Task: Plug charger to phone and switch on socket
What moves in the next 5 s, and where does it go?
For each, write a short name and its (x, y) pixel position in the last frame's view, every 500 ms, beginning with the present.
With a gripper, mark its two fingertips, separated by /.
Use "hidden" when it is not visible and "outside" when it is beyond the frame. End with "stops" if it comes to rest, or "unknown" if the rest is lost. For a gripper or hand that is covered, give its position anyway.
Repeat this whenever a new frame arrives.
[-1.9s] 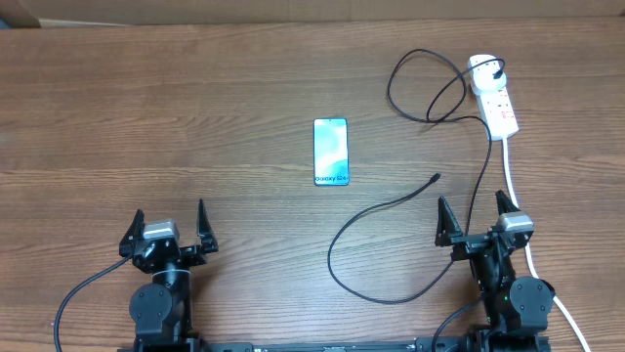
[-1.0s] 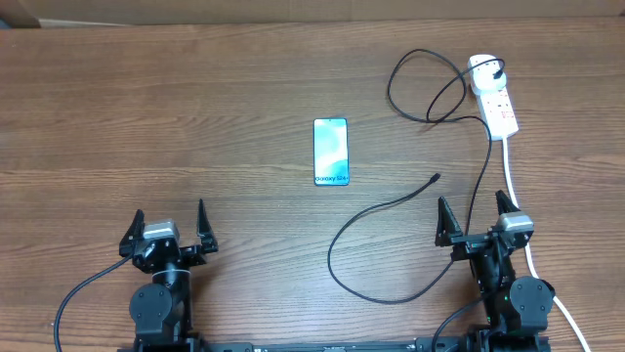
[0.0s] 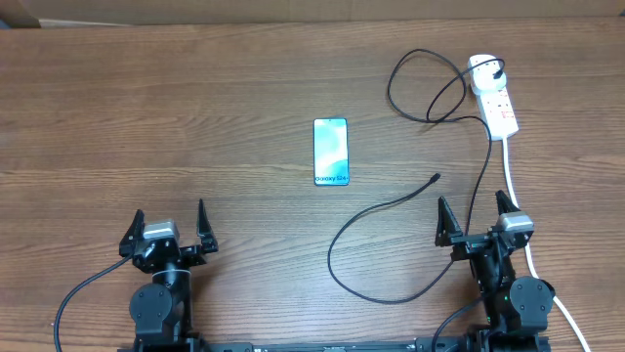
robot's left gripper: (143, 212)/(197, 204) (143, 212)/(197, 204) (142, 210)/(197, 202) (154, 189)/(215, 198) (147, 190)/(214, 203) (159, 131)/(224, 153) (195, 101)/(250, 115) (250, 99)/(302, 107) (258, 105)/(313, 102) (275, 118)/(325, 109) (295, 134)/(341, 122)

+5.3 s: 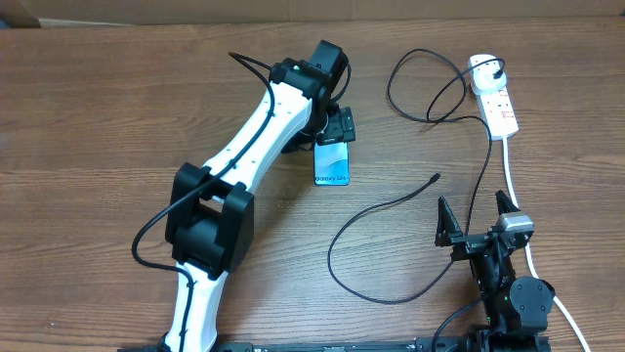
robot's left gripper: (301, 147)/(345, 139) (308, 147)/(352, 144) (307, 145)/(351, 142) (308, 148)/(351, 145) (311, 149)/(354, 147) (307, 147)/(350, 146) (307, 154)/(349, 152) stops

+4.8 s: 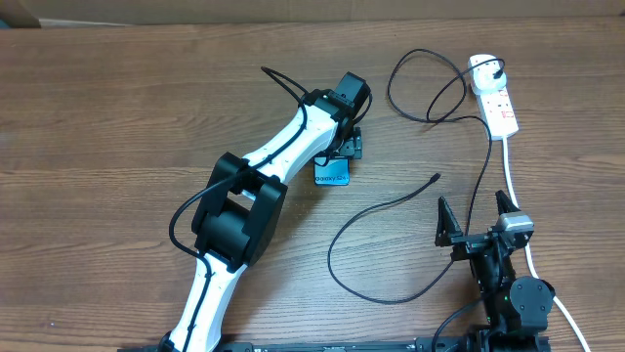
blue-screen smartphone: (331, 152) (330, 153) (329, 153) (329, 154) (328, 155) (326, 152) (325, 149) (327, 135) (327, 110) (319, 99) (314, 95)
robot's left gripper: (309, 153)/(348, 151) (312, 152)/(346, 151) (313, 152)/(344, 151) (314, 153)/(344, 152) (314, 159)/(343, 158) (319, 160)/(348, 158) (309, 155)/(335, 147) (322, 142)/(342, 125) (322, 116)/(329, 89) (318, 110)/(322, 79) (310, 103)/(312, 72)

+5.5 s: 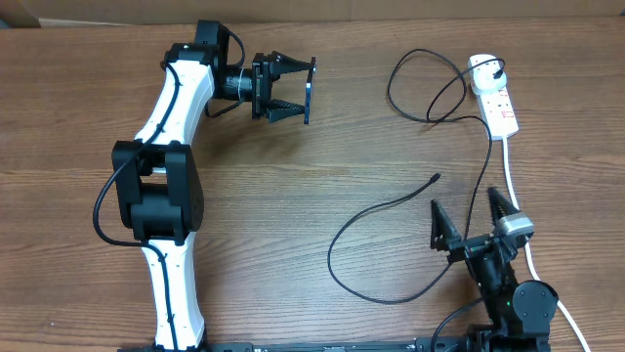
blue-screen smartphone: (310, 91) (310, 90) (310, 90) (310, 90) (310, 90) (310, 90) (327, 89) (328, 90) (330, 90) (333, 92) (335, 94)
robot's left gripper: (310, 103)/(312, 71) (310, 103)/(312, 71) (310, 103)/(312, 71) (310, 103)/(312, 71) (309, 104)/(312, 72) (308, 99)/(313, 69) (323, 97)/(329, 68) (324, 98)/(330, 68) (325, 98)/(332, 69) (332, 102)/(341, 73) (330, 102)/(340, 74)
robot's right gripper: (436, 201)/(486, 188) (432, 208)/(483, 183) (434, 168)/(483, 150) (395, 134)/(413, 113) (365, 133)/(406, 130) (345, 125)/(391, 125) (333, 109)/(379, 107) (318, 99)/(362, 96) (315, 92)/(357, 92) (321, 93)/(362, 94) (333, 94)/(365, 98)

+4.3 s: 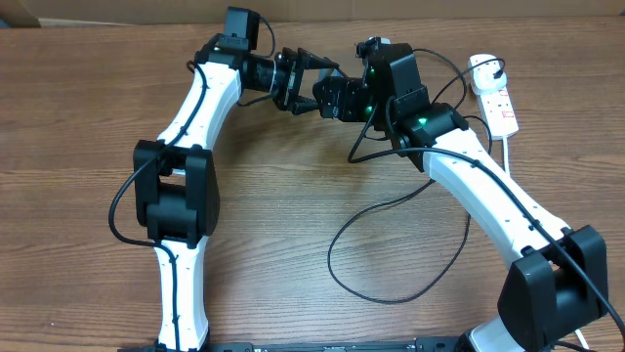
blue-screen smartphone: (332, 91) (335, 94) (335, 94) (334, 94) (341, 96) stops
robot's left gripper: (329, 100)/(337, 71) (330, 102)/(340, 74) (330, 102)/(340, 74) (329, 102)/(339, 74) (336, 106)/(347, 78) stops
robot's right gripper: (319, 90)/(361, 92) (330, 96)/(361, 98) (334, 94)/(365, 99) (335, 95)/(361, 100) (337, 96)/(359, 100) (339, 97)/(358, 101) (341, 98)/(357, 102) (345, 98)/(360, 101) stops

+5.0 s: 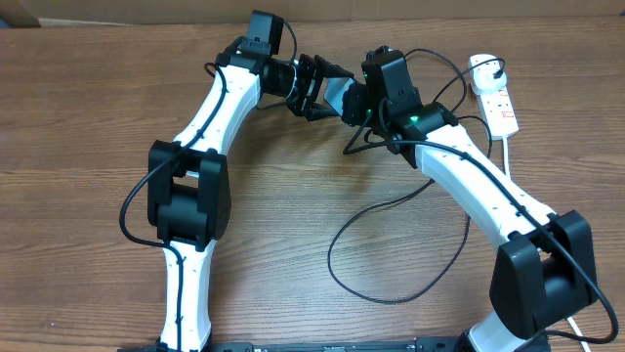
blue-screen smartphone: (345, 98) (345, 98) (345, 98) (345, 98) (345, 98) (345, 98) (347, 99) (355, 98) (365, 86) (375, 71) (379, 65)
robot's left gripper: (340, 107)/(350, 79) (340, 107)/(351, 80) (340, 107)/(351, 80) (340, 107)/(351, 80) (340, 107)/(351, 80) (340, 109)/(351, 78) (338, 114)/(354, 72) (331, 95)/(349, 56) (296, 70)/(314, 44) (242, 72)/(289, 63) (216, 109)/(265, 99)
robot's right gripper: (348, 98)/(359, 100) (350, 99)/(357, 100) (350, 99)/(356, 100) (350, 99)/(356, 100) (351, 99)/(354, 99) (351, 99)/(354, 99) (353, 101)/(353, 101) (356, 100)/(356, 100) (396, 77)/(396, 77) (389, 63)/(389, 63) (388, 66)/(388, 66)

